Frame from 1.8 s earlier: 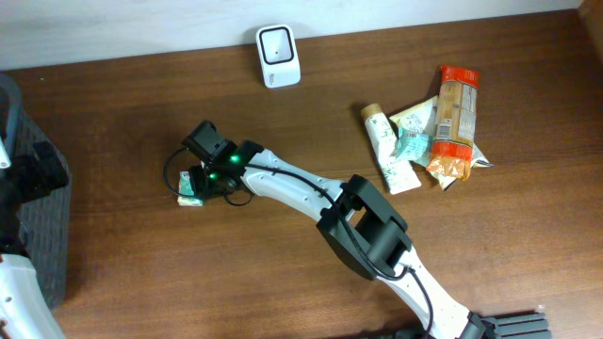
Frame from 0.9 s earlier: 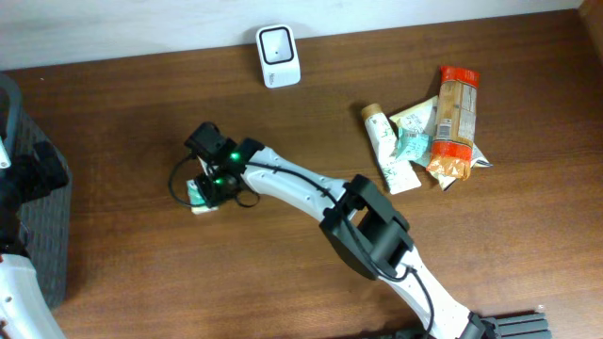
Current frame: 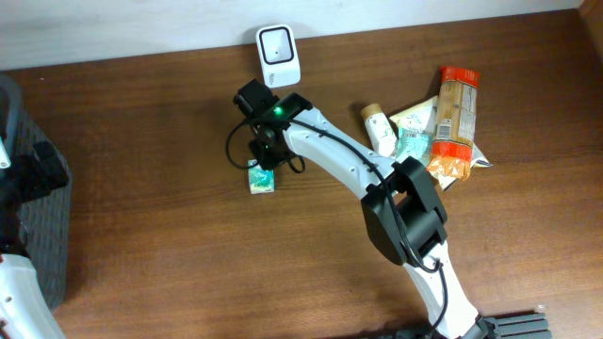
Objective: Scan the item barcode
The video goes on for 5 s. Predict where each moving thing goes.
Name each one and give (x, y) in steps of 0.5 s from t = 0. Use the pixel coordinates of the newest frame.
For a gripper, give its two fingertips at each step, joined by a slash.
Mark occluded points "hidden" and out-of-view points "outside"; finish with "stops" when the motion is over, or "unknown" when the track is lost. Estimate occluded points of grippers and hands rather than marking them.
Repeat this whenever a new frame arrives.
small teal tissue pack: (261, 176) (258, 178) (251, 207) (251, 208) (258, 209) (282, 202) (287, 196) (279, 195) (272, 196) (269, 197) (269, 184)
right gripper: (255, 163)/(269, 167) (256, 162)/(269, 165) (239, 194)/(252, 196) (220, 206)/(231, 207) (216, 218)/(224, 218) (257, 192)/(264, 190) (270, 173)/(278, 173) (264, 182)/(274, 182) (268, 178)/(277, 178) (278, 173)/(285, 174) (278, 183)/(283, 186)

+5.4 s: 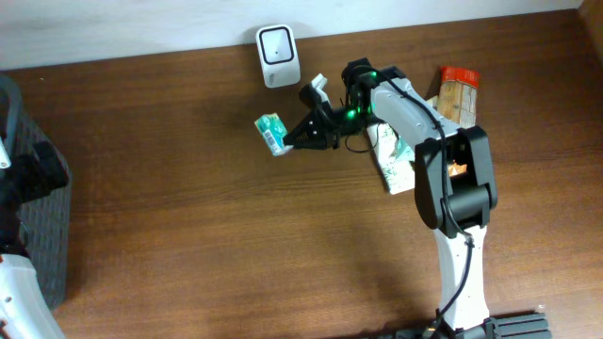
small teal tissue pack: (273, 134) (324, 71) hidden hidden hidden hidden (319, 78) (413, 120) (430, 134) stops
right gripper: (284, 139)/(286, 143) (335, 80)/(338, 86) (308, 66)/(314, 69) (281, 52)/(289, 52) (275, 48)/(284, 48) (271, 56)/(279, 54) (320, 81)/(326, 82) (414, 106)/(419, 113) (426, 117)/(439, 116) (423, 117)/(446, 118) (420, 135)/(460, 133)

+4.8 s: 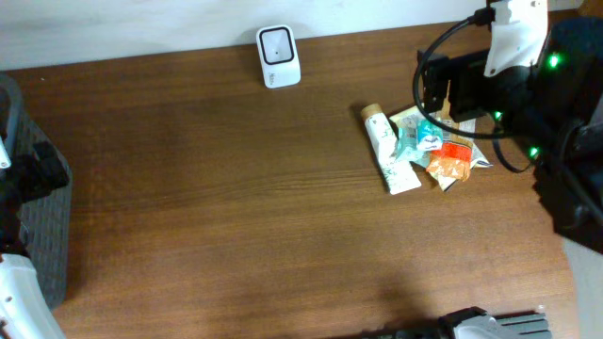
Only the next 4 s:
left gripper: outside outside outside outside outside (72, 208)/(139, 193) (98, 229)/(160, 215) (108, 237)/(169, 224) (108, 237)/(169, 224)
right gripper: (430, 109)/(457, 117) (405, 173)/(465, 158) (401, 189)/(457, 176) (399, 199)/(452, 186) stops

